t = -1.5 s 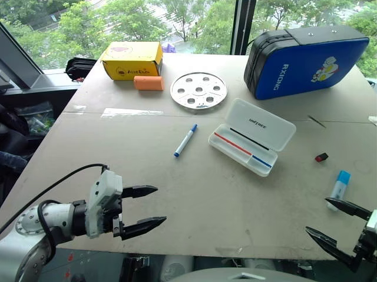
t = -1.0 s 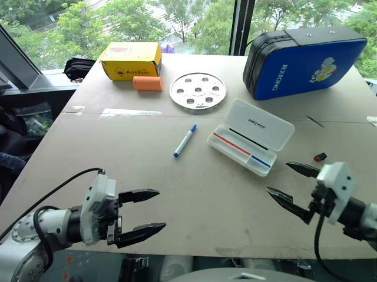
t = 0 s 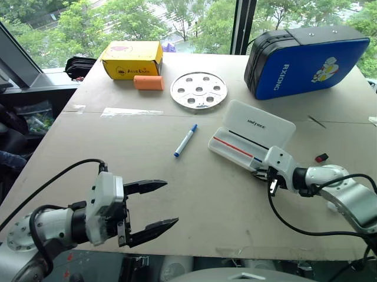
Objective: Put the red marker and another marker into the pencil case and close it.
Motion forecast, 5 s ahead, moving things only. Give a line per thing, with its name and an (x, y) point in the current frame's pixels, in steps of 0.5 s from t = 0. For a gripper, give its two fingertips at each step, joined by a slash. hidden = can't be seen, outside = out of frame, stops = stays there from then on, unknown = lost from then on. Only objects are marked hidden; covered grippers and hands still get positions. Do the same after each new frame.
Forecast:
white plastic pencil case: (252, 139) (248, 143) (244, 146) (245, 148) stops
white marker with dark blue cap: (185, 140) (185, 140) (185, 140) (187, 142) (194, 149) (202, 157) (230, 149) (244, 152) (239, 153) stops
light blue highlighter: (339, 190) (339, 190) (339, 189) (341, 191) (342, 191) (343, 192) (342, 192) (341, 192) (340, 190) (340, 190) (329, 188)
left gripper: (168, 183)/(179, 219) (165, 178)/(178, 212) (162, 174)/(176, 205) (159, 160)/(178, 183) (173, 161)/(185, 178) (186, 163)/(192, 172) (217, 150)/(221, 156) (231, 152)/(234, 159) (231, 145)/(237, 168) (221, 160)/(225, 192) (214, 168)/(217, 206)
right gripper: (255, 167)/(251, 173) (258, 165)/(258, 179) (260, 163)/(266, 184) (270, 163)/(273, 189) (282, 166)/(278, 194) (294, 170)/(283, 198) (316, 175)/(299, 203) (324, 181)/(305, 209) (327, 179)/(306, 205) (330, 182)/(346, 206) (321, 186)/(336, 189)

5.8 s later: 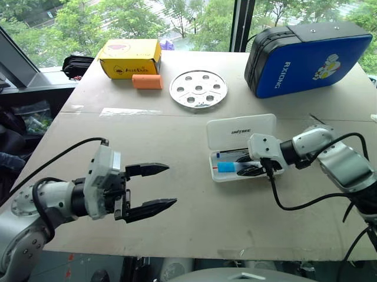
white plastic pencil case: (243, 148) (243, 148) (245, 148) (246, 148) (243, 148) (243, 148) (240, 147) (241, 147) (243, 147) (242, 150) (242, 158)
light blue highlighter: (242, 167) (239, 169) (238, 171) (238, 173) (236, 173) (237, 173) (234, 172) stops
small red and black eraser: hidden hidden hidden hidden (321, 156) (320, 156) (291, 160) (267, 166) (266, 168) stops
left gripper: (170, 167)/(177, 200) (171, 174)/(178, 208) (172, 176)/(180, 211) (179, 173)/(187, 208) (190, 168)/(198, 204) (188, 174)/(196, 209) (186, 177)/(193, 212) (183, 177)/(191, 212) (179, 178)/(189, 213) (176, 178)/(187, 213) (176, 177)/(188, 212)
right gripper: (236, 162)/(237, 173) (232, 164)/(235, 175) (254, 152)/(251, 168) (293, 142)/(288, 160) (314, 148)/(319, 157) (310, 150)/(315, 157) (286, 155)/(291, 163) (264, 156)/(269, 170) (277, 136)/(279, 146) (272, 122)/(272, 125) (251, 137)/(251, 140)

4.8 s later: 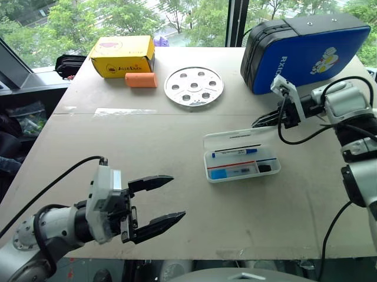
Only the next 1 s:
white plastic pencil case: (242, 155) (244, 166) (246, 166)
left gripper: (174, 178)/(186, 213) (179, 175)/(191, 210) (159, 188)/(172, 214)
right gripper: (252, 124)/(252, 127) (247, 162)/(248, 166) (326, 179)/(312, 205)

